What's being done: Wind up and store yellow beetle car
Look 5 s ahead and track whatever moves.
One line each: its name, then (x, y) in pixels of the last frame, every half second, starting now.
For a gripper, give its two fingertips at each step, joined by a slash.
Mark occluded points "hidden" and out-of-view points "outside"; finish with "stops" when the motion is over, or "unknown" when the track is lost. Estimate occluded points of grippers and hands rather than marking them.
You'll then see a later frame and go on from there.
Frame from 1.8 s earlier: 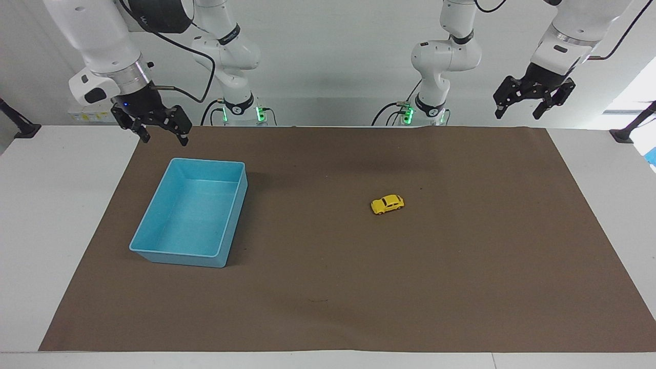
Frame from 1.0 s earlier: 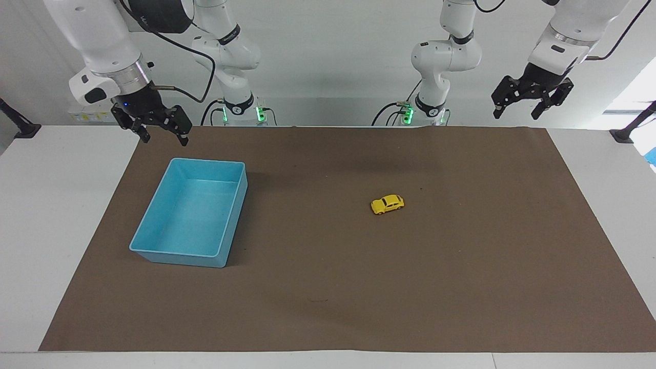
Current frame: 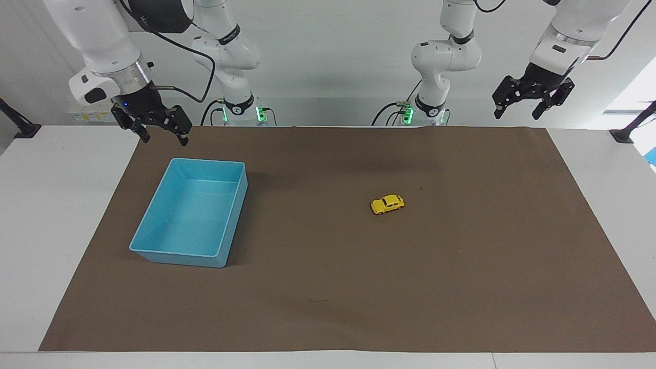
robot's left gripper: (500, 115)/(535, 115) (500, 115)/(535, 116) (499, 115)/(535, 116) (494, 119)/(528, 119) (494, 123)/(526, 120) (503, 130)/(519, 112) (515, 141)/(515, 118) (515, 155)/(507, 130) (510, 160)/(494, 136) (500, 170)/(481, 147) (459, 189)/(438, 167)

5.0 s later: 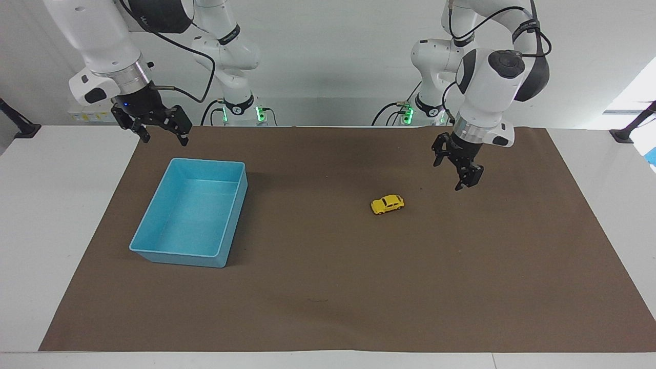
yellow beetle toy car: (387, 204) (387, 204) (387, 204) (387, 204) (387, 204) (388, 205) (388, 208) (389, 208) (395, 208) (404, 207) (416, 206)
robot's left gripper: (459, 189)/(438, 167) (421, 201)/(403, 181) (409, 211)/(392, 191) (404, 212)/(387, 193) (403, 214)/(387, 195) (399, 216)/(387, 200) (394, 212)/(388, 203) (395, 213)/(389, 203) (399, 213)/(393, 203) (410, 212)/(404, 202) (427, 210)/(420, 201)

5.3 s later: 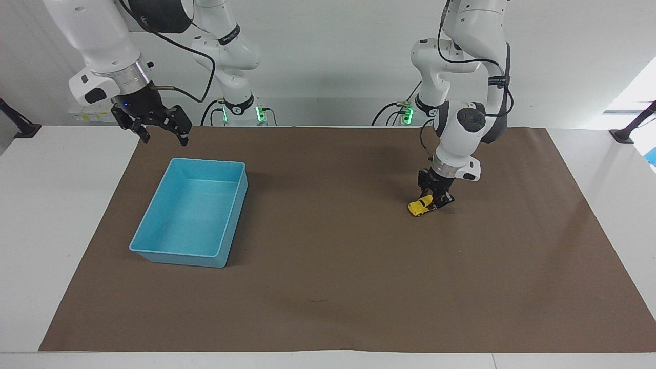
yellow beetle toy car: (423, 205) (423, 206) (407, 211) (333, 232) (249, 259) stops
robot's left gripper: (432, 209)/(424, 200) (439, 212)/(427, 200) (442, 219)/(425, 197) (429, 216)/(422, 192) (430, 219)/(424, 195) (433, 224)/(426, 200) (438, 226)/(437, 203) (464, 214)/(469, 192) (497, 211)/(501, 189) (501, 205)/(517, 188) (494, 187)/(522, 179)
robot's right gripper: (148, 139)/(184, 143) (148, 139)/(184, 143) (148, 139)/(184, 143) (148, 139)/(184, 143) (148, 139)/(184, 143) (148, 139)/(184, 143) (148, 139)/(184, 143) (148, 139)/(184, 143) (148, 139)/(184, 143) (148, 140)/(184, 143) (165, 168)/(199, 171)

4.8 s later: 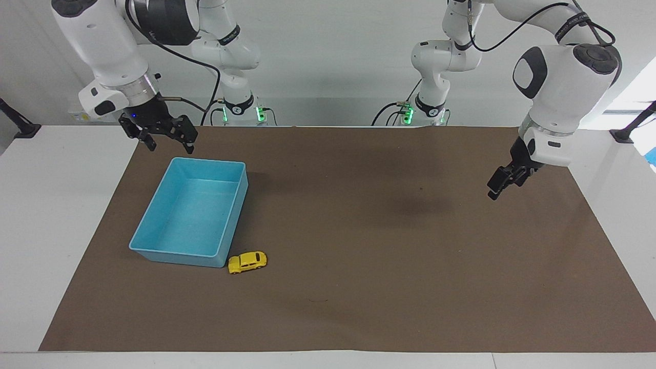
yellow beetle toy car: (247, 262) (247, 262) (247, 262) (247, 262) (247, 262) (247, 262) (247, 262) (251, 260) (246, 238) (230, 225) (203, 226)
robot's left gripper: (495, 196)/(519, 184) (494, 169)/(526, 164) (501, 135)/(534, 132) (501, 123)/(535, 120) (503, 112)/(538, 110) stops
robot's right gripper: (155, 149)/(190, 152) (183, 187)/(215, 192) (210, 200)/(236, 214) (234, 208)/(251, 229) (249, 224)/(255, 250) (248, 242)/(252, 267) (246, 252)/(249, 270) (252, 252)/(254, 264) (255, 229)/(258, 242) (229, 214)/(237, 225) (196, 217)/(208, 225)

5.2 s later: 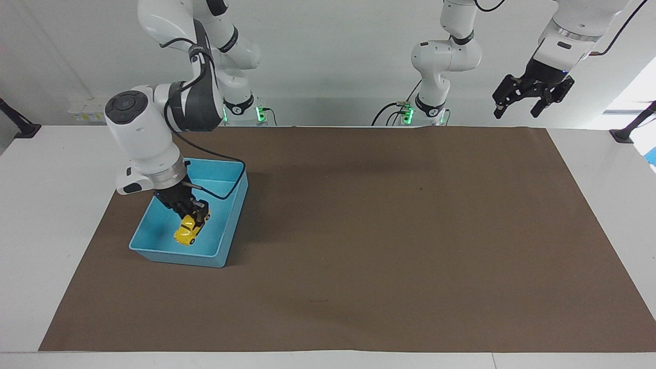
yellow beetle toy car: (191, 228) (198, 218) (204, 207) stops
robot's right gripper: (185, 218)/(199, 223) (196, 209)/(210, 210) (199, 202)/(213, 202) (186, 201)/(215, 199) (168, 194)/(200, 192) (153, 180)/(188, 180) (144, 170)/(180, 172) (143, 167)/(179, 170) (144, 153)/(180, 157) (143, 146)/(179, 150) (143, 146)/(179, 150)

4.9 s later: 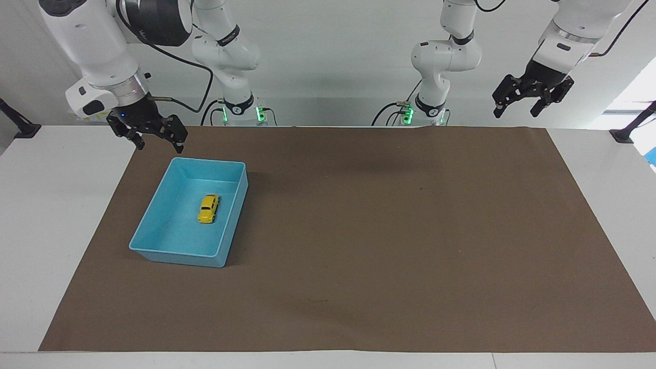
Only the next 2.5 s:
robot's right gripper: (143, 146)/(179, 150) (143, 146)/(179, 150) (143, 146)/(179, 150) (143, 146)/(179, 150) (140, 146)/(176, 150) (148, 126)/(184, 130)

